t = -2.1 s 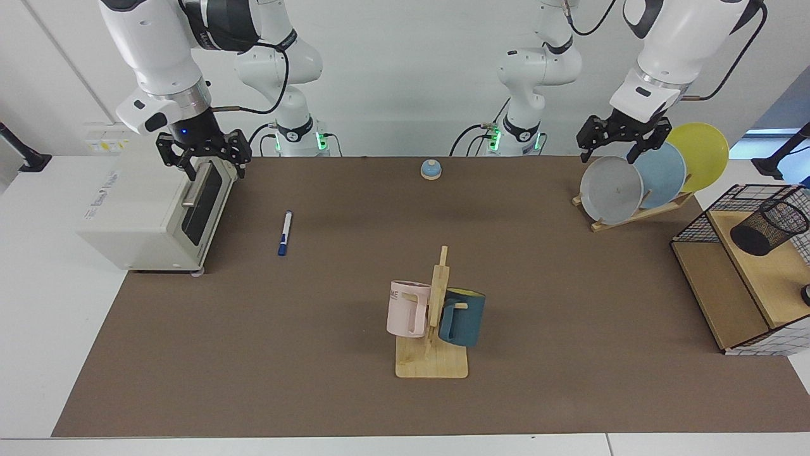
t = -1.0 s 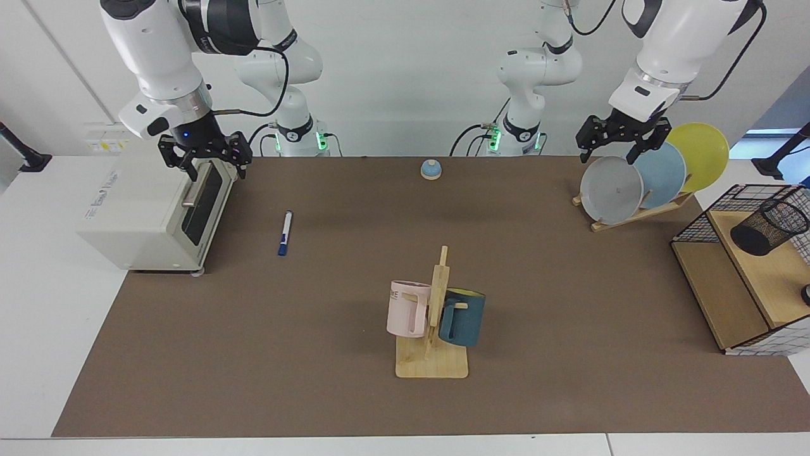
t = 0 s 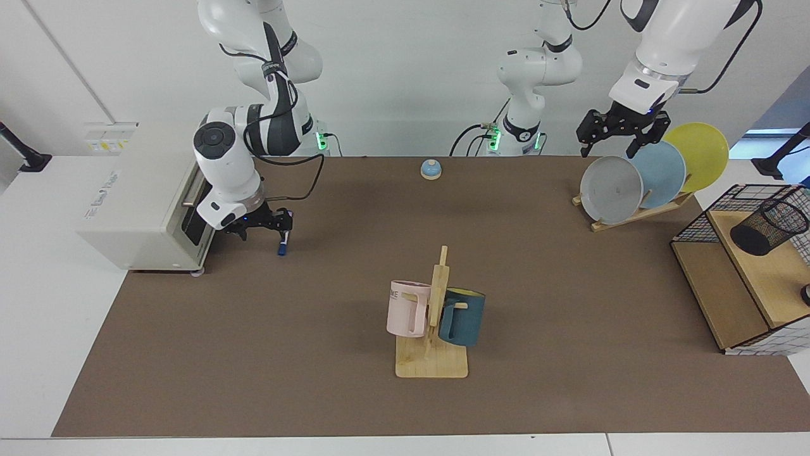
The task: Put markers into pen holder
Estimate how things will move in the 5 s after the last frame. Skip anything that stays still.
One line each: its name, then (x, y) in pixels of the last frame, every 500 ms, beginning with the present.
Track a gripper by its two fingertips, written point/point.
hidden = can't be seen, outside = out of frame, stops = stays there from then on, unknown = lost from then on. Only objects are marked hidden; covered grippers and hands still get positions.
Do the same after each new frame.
white marker with blue cap: (285, 233) (285, 233) (285, 233) (285, 233) (297, 230) (325, 215) (387, 194) (439, 188) (471, 181) (485, 175) (487, 174)
robot's left gripper: (585, 155)/(627, 155) (582, 152)/(625, 153) (588, 173)/(632, 174) (586, 188)/(629, 189) (580, 187)/(622, 189) (579, 186)/(622, 188) (562, 181)/(604, 185) (552, 172)/(591, 193) (531, 167)/(554, 198) (518, 169)/(527, 200) (521, 167)/(526, 197)
robot's right gripper: (247, 238)/(283, 237) (259, 241)/(292, 242) (262, 241)/(292, 242) (269, 243)/(292, 244) (288, 244)/(293, 244) (320, 227)/(325, 228) (380, 201)/(384, 204) (430, 198)/(433, 202) (463, 190)/(464, 194) (474, 181)/(476, 186) (474, 181)/(475, 186)

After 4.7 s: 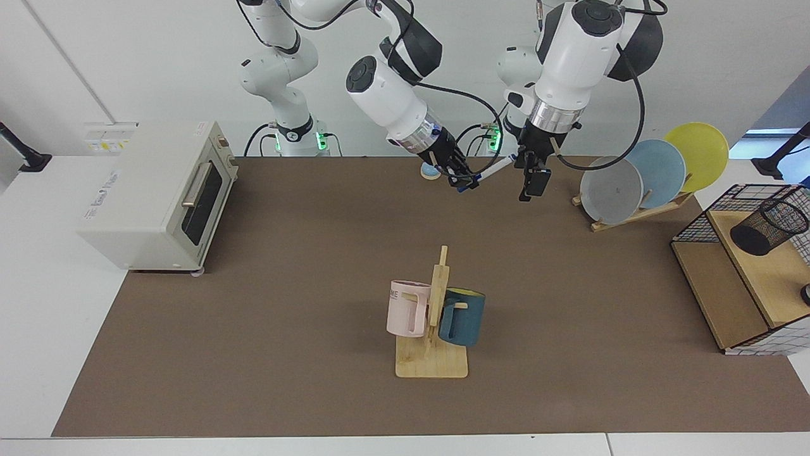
white marker with blue cap: (487, 174) (487, 174) (488, 174) (489, 174) (499, 176) (536, 184) (591, 191) (665, 189) (734, 183) (781, 179) (800, 193)
robot's left gripper: (518, 169)/(523, 200) (524, 164)/(530, 194) (509, 157)/(511, 184) (499, 169)/(499, 175) (504, 170)/(505, 176) (548, 176)/(550, 183) (607, 182)/(611, 188) (680, 173)/(687, 179) (759, 162)/(767, 168) (805, 157)/outside outside
robot's right gripper: (474, 181)/(475, 186) (474, 182)/(475, 186) (475, 181)/(476, 186) (476, 180)/(477, 185) (472, 177)/(476, 191) (426, 184)/(450, 201) (333, 201)/(369, 209) (262, 201)/(302, 201) (224, 196)/(268, 190) (222, 185)/(265, 180) (215, 158)/(260, 154)

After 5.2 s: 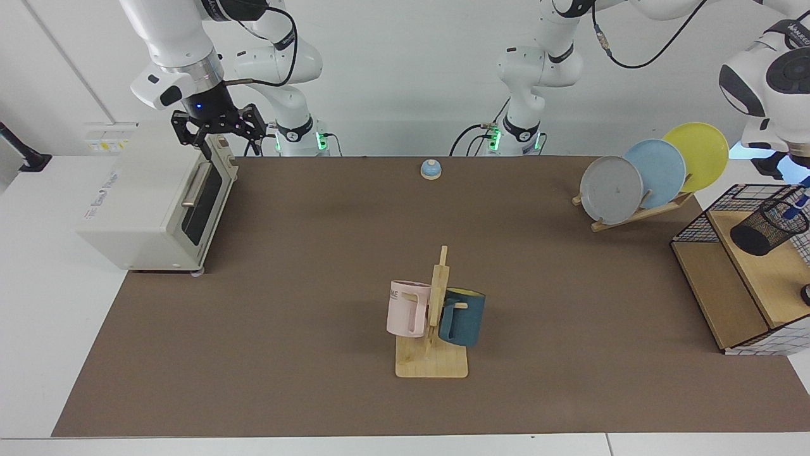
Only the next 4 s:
white marker with blue cap: (805, 199) (795, 208) (773, 209) (778, 220) stops
robot's left gripper: outside outside (790, 175)/outside (719, 198)/(750, 231) (624, 214)/(662, 237) (598, 220)/(639, 229) (608, 209)/(653, 216) (592, 186)/(636, 188) (589, 192)/(633, 195)

